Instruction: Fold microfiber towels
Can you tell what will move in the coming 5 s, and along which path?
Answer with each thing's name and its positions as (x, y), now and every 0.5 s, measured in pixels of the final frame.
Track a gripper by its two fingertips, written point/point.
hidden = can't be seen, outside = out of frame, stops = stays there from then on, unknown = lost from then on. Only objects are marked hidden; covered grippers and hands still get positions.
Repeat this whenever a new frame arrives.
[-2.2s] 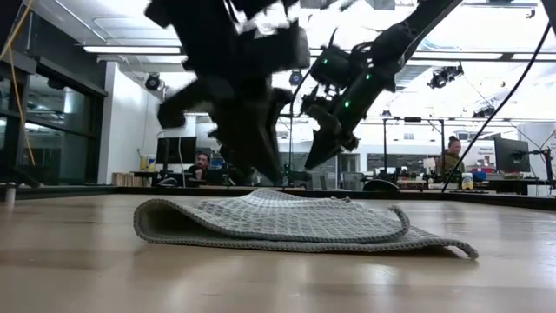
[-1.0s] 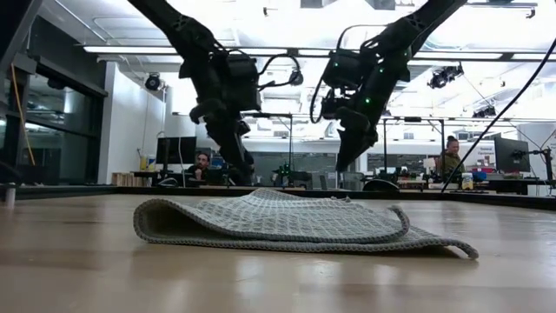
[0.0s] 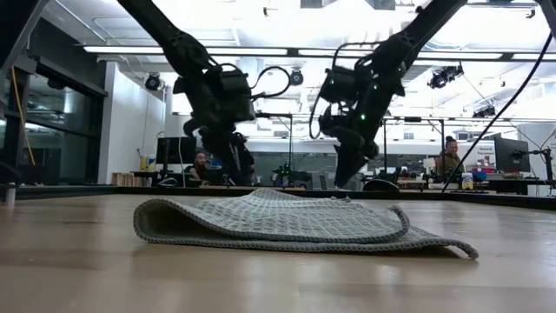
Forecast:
robot's right gripper: (337, 183)/(340, 184) (344, 194)/(346, 194) (345, 195)/(349, 195) (347, 197)/(350, 196) (345, 202)/(349, 201) (345, 201)/(346, 201) (341, 185)/(341, 185) (354, 181)/(354, 181) (358, 183)/(359, 183) (365, 183)/(365, 183) (368, 182)/(368, 182)

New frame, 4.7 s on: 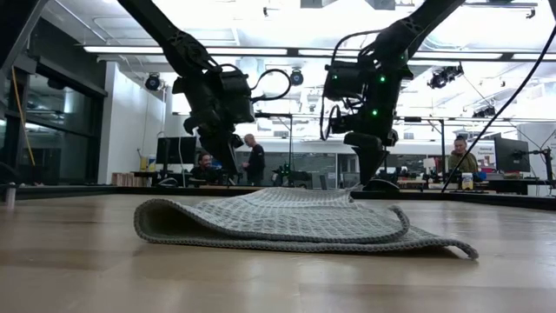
robot's left gripper: (234, 172)/(234, 172) (234, 172)/(234, 172) (234, 172)/(234, 172) (235, 172)/(235, 172) (238, 173)/(237, 173) (250, 167)/(250, 167) (257, 164)/(256, 164) (273, 174)/(273, 173) (289, 179)/(288, 179) (280, 169)/(280, 168) (274, 181)/(274, 181)
robot's right gripper: (365, 182)/(365, 182) (368, 182)/(368, 182) (375, 181)/(375, 181) (376, 181)/(376, 181) (381, 183)/(382, 183) (370, 185)/(374, 182) (359, 184)/(364, 183) (352, 182)/(358, 182) (355, 183)/(360, 183) (358, 184)/(362, 184) (360, 197)/(366, 198)

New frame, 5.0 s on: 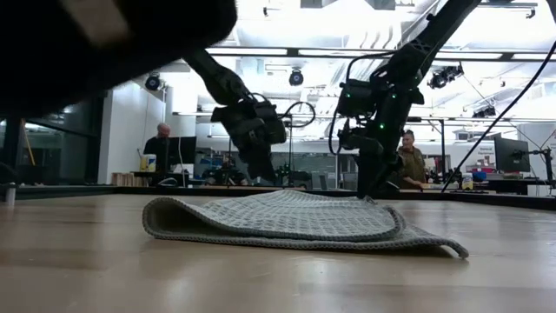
robot's left gripper: (274, 181)/(274, 181) (271, 181)/(271, 181) (270, 182)/(270, 181) (271, 175)/(271, 174) (270, 189)/(271, 188) (269, 189)/(269, 188) (279, 185)/(280, 178) (274, 191)/(278, 185) (266, 190)/(270, 186) (264, 196)/(269, 191) (275, 191)/(279, 185)

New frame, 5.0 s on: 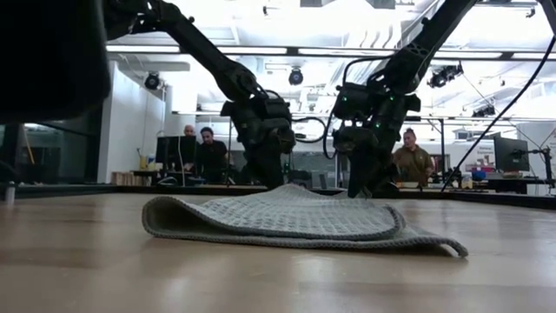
robot's left gripper: (275, 191)/(279, 185) (270, 193)/(275, 186) (272, 193)/(275, 189) (271, 194)/(276, 188) (265, 189)/(269, 180) (263, 186)/(266, 176) (257, 193)/(260, 187) (263, 192)/(266, 187) (256, 200)/(261, 194) (262, 197)/(268, 189) (263, 196)/(266, 191)
robot's right gripper: (352, 200)/(358, 205) (351, 200)/(357, 205) (351, 200)/(356, 206) (351, 200)/(356, 206) (354, 202)/(359, 207) (345, 199)/(345, 200) (335, 190)/(335, 190) stops

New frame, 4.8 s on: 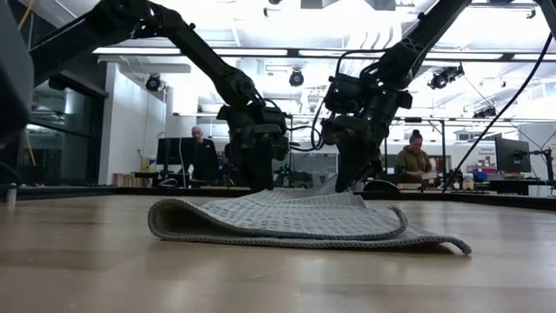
gray microfiber towel: (297, 217) (297, 217) (297, 214) (298, 208) (297, 205) (298, 203) (300, 199) (296, 202) stops
robot's left gripper: (263, 196)/(268, 188) (265, 193)/(265, 192) (262, 173)/(262, 173) (256, 173)/(256, 173) (245, 172)/(245, 172) (241, 154)/(241, 154) (248, 144)/(248, 144) (229, 172)/(229, 172) (232, 148)/(232, 148) stops
robot's right gripper: (337, 190)/(337, 190) (339, 193)/(339, 193) (342, 192)/(342, 192) (351, 168)/(352, 169) (359, 169)/(359, 169) (373, 171)/(373, 171) (377, 172)/(377, 172) (366, 169)/(366, 169) (347, 171)/(347, 171) (350, 175)/(350, 175) (352, 177)/(352, 177)

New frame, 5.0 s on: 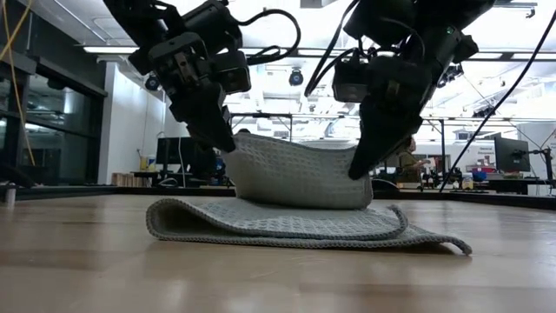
gray microfiber towel: (295, 199) (295, 200) (295, 200) (296, 200) (296, 201) (296, 204) (295, 204) (296, 206) (299, 214) (299, 218) (299, 219)
robot's left gripper: (231, 150)/(231, 150) (250, 152)/(250, 152) (264, 135)/(264, 135) (246, 147)/(246, 147) (239, 160)/(239, 160) (238, 166)/(238, 166) (239, 174)/(239, 174) (235, 177)/(233, 174) (231, 177)/(225, 169) (227, 170)/(220, 159) (244, 173)/(240, 166)
robot's right gripper: (352, 177)/(352, 177) (339, 177)/(339, 177) (331, 166)/(332, 166) (344, 158)/(344, 158) (347, 163)/(347, 163) (351, 172)/(351, 172) (354, 173)/(354, 173) (358, 171)/(358, 174) (359, 168)/(360, 176) (360, 159)/(361, 172) (351, 151)/(352, 164)

